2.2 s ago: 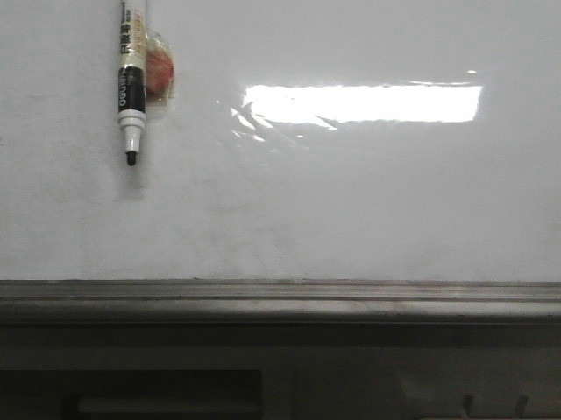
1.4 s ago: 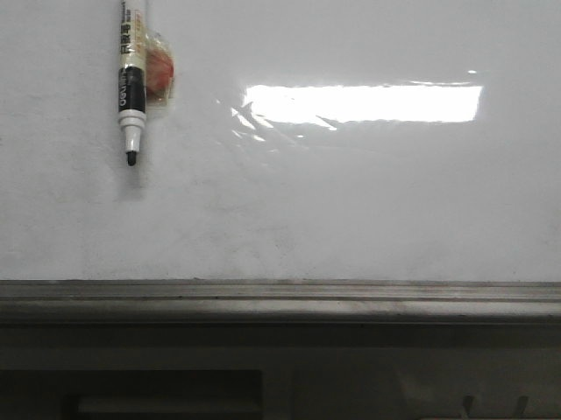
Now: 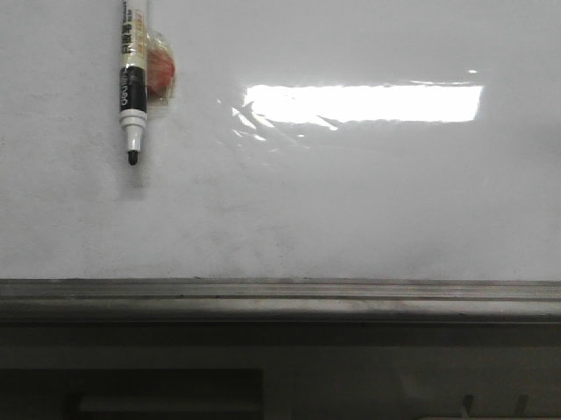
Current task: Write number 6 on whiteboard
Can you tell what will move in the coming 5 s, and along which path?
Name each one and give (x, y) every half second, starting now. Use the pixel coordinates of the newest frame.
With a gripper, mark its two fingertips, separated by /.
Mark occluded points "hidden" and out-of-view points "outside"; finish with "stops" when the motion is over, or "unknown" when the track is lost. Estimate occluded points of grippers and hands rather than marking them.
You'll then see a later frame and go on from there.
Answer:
whiteboard marker with taped red magnet: (135, 74) (135, 74) (136, 74) (134, 69) (134, 56) (200, 91) (235, 87) (255, 80) (273, 73) (361, 44) (398, 79)
left gripper: outside outside (91, 49)/(29, 81) (177, 77)/(128, 93) (145, 87)/(113, 86) (173, 166)/(145, 146) (207, 166)/(178, 146) (225, 107)/(182, 91) (238, 33)/(175, 22) outside outside
right gripper: outside outside outside outside outside (394, 0)/(413, 44) (299, 0)/(333, 57) (285, 1)/(317, 46) (309, 2)/(330, 26) outside outside

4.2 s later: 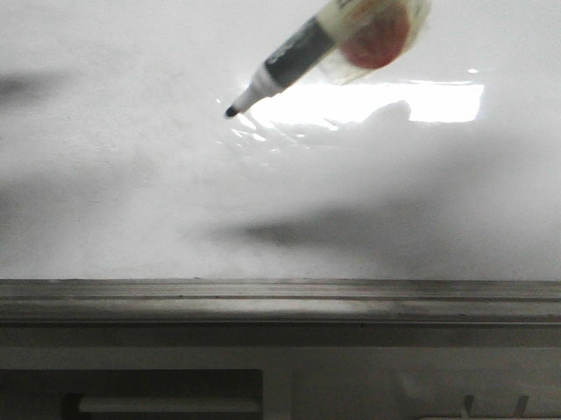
whiteboard marker with taped red magnet: (342, 26) (379, 61) (416, 96) (403, 60) (364, 82) (336, 64) (335, 64) (282, 53) (92, 14) (89, 45) (110, 49)
left gripper: outside outside outside outside outside (264, 58)/(210, 55) (298, 114)/(254, 97) (274, 115)/(238, 99) (121, 25)/(93, 36) (114, 77)/(85, 81) (134, 88)/(102, 89)
right gripper: outside outside (456, 58)/(478, 73) (436, 11)/(457, 27) (411, 20)/(434, 36) (386, 0)/(407, 9) (389, 0)/(410, 5) (389, 0)/(410, 0) outside (559, 0)/(553, 19) (559, 0)/(554, 19)

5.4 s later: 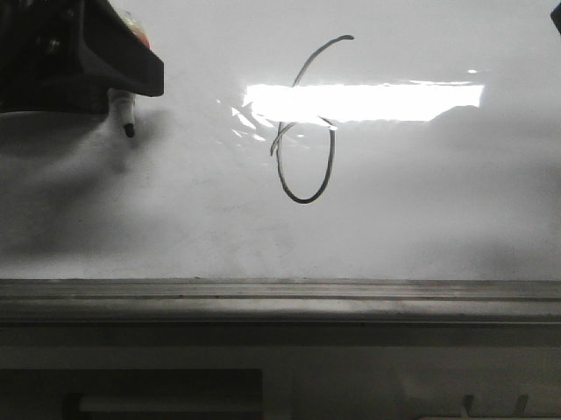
left gripper: (161, 79)/(107, 98) (138, 2)/(48, 30) outside outside outside outside outside outside outside outside outside

